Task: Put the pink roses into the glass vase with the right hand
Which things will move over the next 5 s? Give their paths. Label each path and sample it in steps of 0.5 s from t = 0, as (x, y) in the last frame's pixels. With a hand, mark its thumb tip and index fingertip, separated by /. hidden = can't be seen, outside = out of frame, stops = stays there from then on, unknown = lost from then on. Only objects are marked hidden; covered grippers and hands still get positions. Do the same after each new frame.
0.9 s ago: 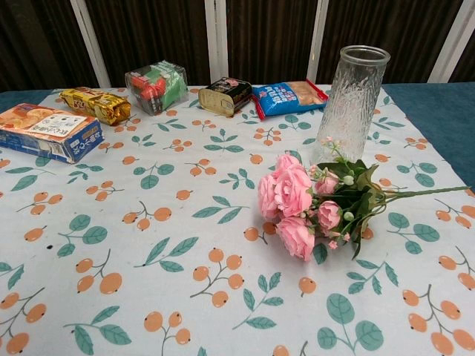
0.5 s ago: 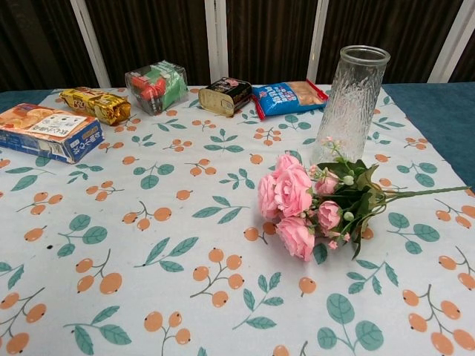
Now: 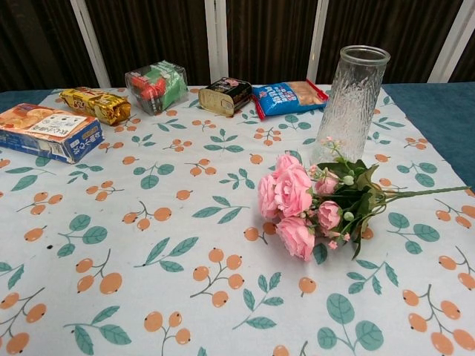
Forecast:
pink rose bouquet: (332, 202) (332, 202) (330, 202) (326, 208) (337, 194) (385, 77) hidden hidden hidden hidden hidden
right robot hand: outside (437, 243)/(390, 142) (377, 242)/(343, 150) (338, 241)/(320, 170) (343, 221)/(332, 163) (375, 109)/(371, 49) outside outside outside outside outside

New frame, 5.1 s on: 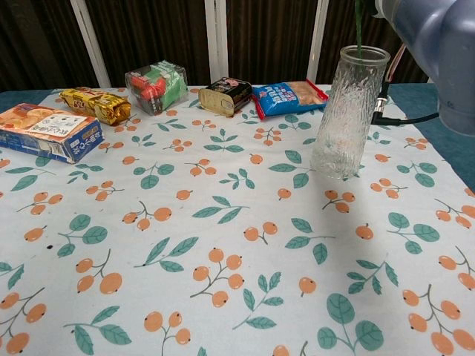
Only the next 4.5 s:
pink rose bouquet: hidden hidden (386, 1) (382, 5) (378, 12) (375, 18) (373, 26) (379, 32) stops
right robot hand: outside outside outside outside (353, 4)/(369, 1) (346, 13)/(362, 6) (339, 28)/(358, 16) (356, 52)/(380, 23) (397, 85)/(420, 35) outside

